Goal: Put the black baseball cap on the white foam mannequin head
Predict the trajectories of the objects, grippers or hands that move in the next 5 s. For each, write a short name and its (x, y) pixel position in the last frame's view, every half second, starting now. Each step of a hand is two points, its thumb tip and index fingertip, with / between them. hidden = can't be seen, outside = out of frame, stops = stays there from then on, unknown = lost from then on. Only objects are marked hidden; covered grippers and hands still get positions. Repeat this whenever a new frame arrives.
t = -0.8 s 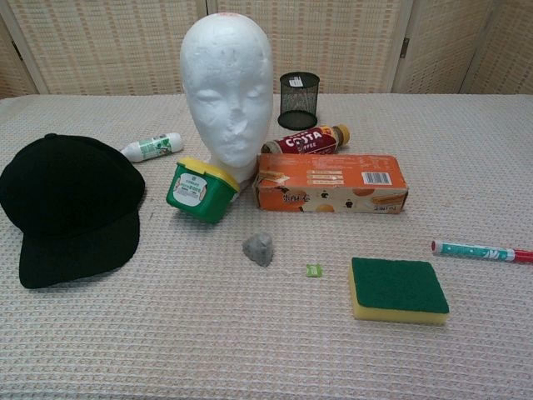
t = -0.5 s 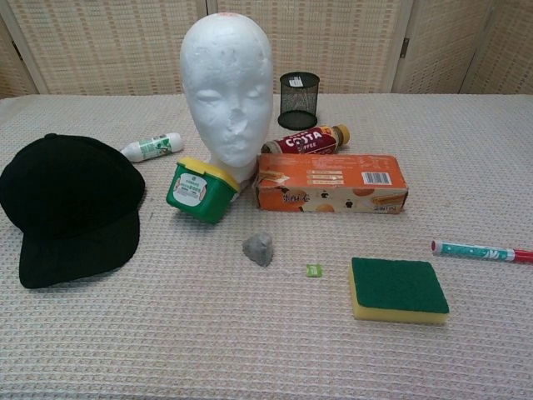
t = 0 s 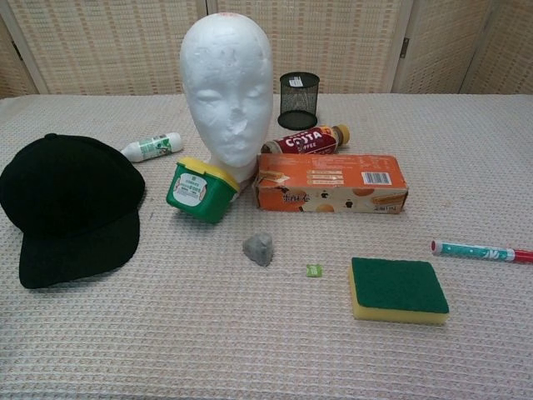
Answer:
black baseball cap: (72, 208) (72, 208) (72, 208) (72, 208) (64, 186) (54, 148) (48, 82) (88, 23) (199, 2) (222, 34) (223, 54)
five-fingered robot hand: outside (62, 324)/(72, 290) (72, 299)/(86, 261) (72, 278)/(80, 258) (34, 244)/(38, 226) outside outside outside outside (137, 53)/(140, 19) (116, 115)/(71, 2)

